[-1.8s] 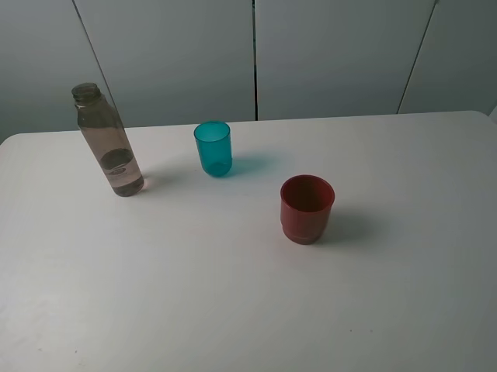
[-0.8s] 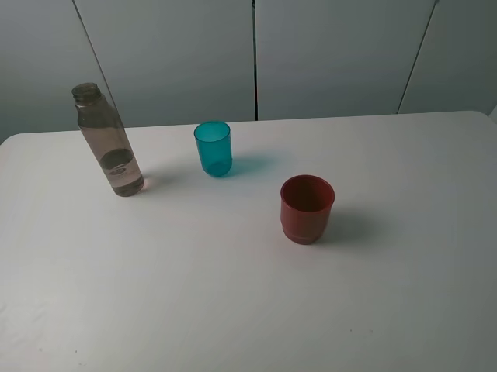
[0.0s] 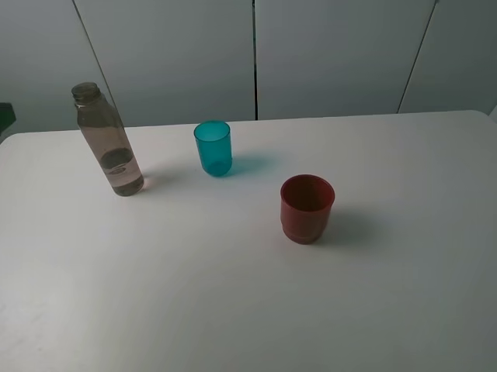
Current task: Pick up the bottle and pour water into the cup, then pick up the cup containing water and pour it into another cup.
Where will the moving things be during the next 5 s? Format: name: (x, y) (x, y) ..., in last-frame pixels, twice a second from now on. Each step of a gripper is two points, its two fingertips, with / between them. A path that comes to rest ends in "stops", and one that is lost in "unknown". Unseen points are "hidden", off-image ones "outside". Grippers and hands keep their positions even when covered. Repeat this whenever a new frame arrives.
smoky transparent bottle: (108, 141) (108, 141) (108, 141) (108, 141) (108, 141) (109, 141) (110, 140) (112, 139) (113, 139) (127, 131) (144, 119)
black robot gripper: (14, 113)/(2, 109) (74, 128)/(48, 125) (98, 137)/(70, 136) (111, 138)/(86, 138) (126, 136)/(102, 137) (138, 136)/(114, 137) (140, 138)/(117, 137) (139, 139)/(116, 139) (141, 140)/(118, 139) (153, 137)/(130, 131) (168, 131)/(146, 117)

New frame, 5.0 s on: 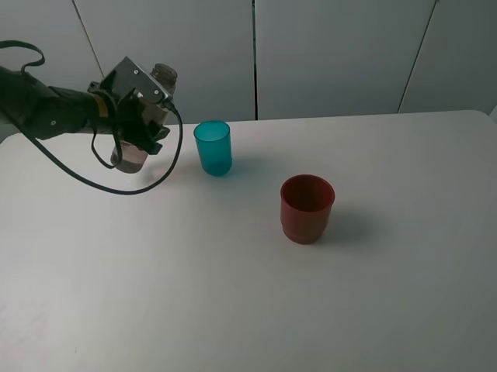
smoky transparent bottle: (144, 120) (142, 110) (146, 110) (148, 107) (149, 103) (152, 101) (153, 99) (151, 98) (151, 96) (152, 93) (153, 92)
black robot gripper: (169, 132)/(147, 118) (162, 126)/(141, 108) (161, 128)/(143, 103) (160, 127)/(145, 99) (159, 123)/(147, 94) (159, 121)/(149, 91) (158, 120)/(151, 90) (154, 120)/(150, 89) (153, 118)/(151, 87) (153, 115)/(152, 84) (154, 113)/(154, 82)

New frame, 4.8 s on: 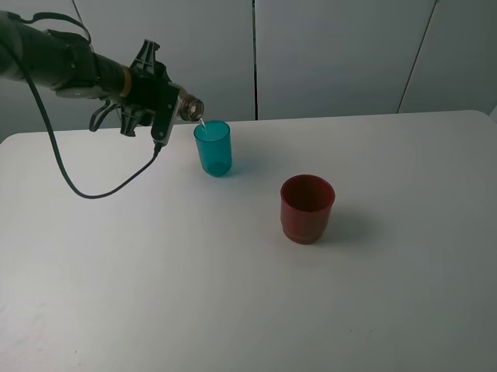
smoky transparent bottle: (152, 91) (155, 92) (155, 91) (156, 85) (156, 83) (157, 86) (157, 83) (158, 82) (160, 83) (163, 82) (164, 81)
black robot gripper: (153, 113)/(153, 82) (155, 114)/(155, 83) (154, 112)/(156, 81) (154, 107)/(158, 76) (153, 104)/(158, 73) (153, 107)/(159, 76) (155, 105)/(160, 74) (156, 104)/(161, 73) (157, 105)/(164, 74) (159, 104)/(167, 73) (160, 102)/(169, 71)

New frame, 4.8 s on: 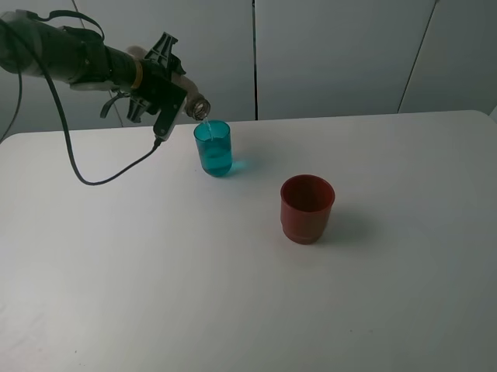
smoky transparent bottle: (165, 81) (164, 81) (165, 81) (165, 81) (169, 80) (175, 79) (160, 96) (130, 112) (102, 124) (101, 132) (102, 134)
black robot gripper: (160, 102)/(169, 71) (159, 102)/(170, 71) (159, 102)/(171, 71) (158, 101)/(173, 71) (165, 100)/(176, 70) (177, 101)/(181, 70) (176, 112)/(166, 92) (156, 122)/(135, 111) (130, 130)/(107, 121) (129, 135)/(105, 126) (129, 136)/(105, 126)

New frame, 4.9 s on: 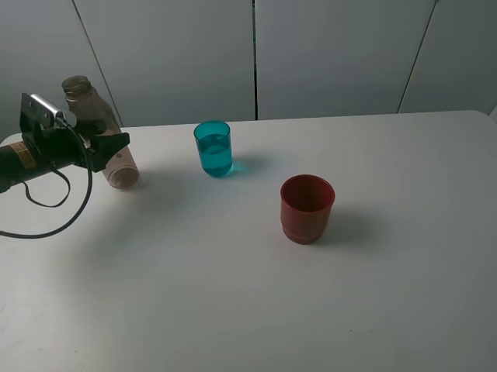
black robot gripper: (130, 137)/(106, 127) (127, 128)/(100, 119) (123, 119)/(94, 110) (108, 77)/(74, 67) (118, 28)/(80, 17) (168, 58)/(135, 48) (208, 119)/(182, 108) (218, 141)/(193, 129) (228, 158)/(203, 146) (236, 153)/(209, 144) (238, 158)/(210, 146)

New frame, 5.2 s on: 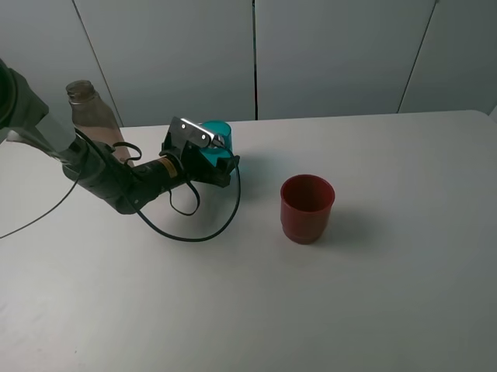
teal transparent cup: (215, 148) (215, 148) (214, 147) (227, 145) (240, 140) (256, 141) (271, 145) (283, 140) (290, 140) (287, 144) (286, 145)
black robot gripper: (239, 158)/(210, 146) (240, 154)/(211, 143) (238, 154)/(211, 143) (248, 161)/(223, 142) (257, 164)/(236, 138) (268, 171)/(252, 135) (278, 175)/(266, 134) (286, 170)/(276, 126) (290, 169)/(285, 123) (284, 171)/(288, 124) (281, 172)/(290, 125)

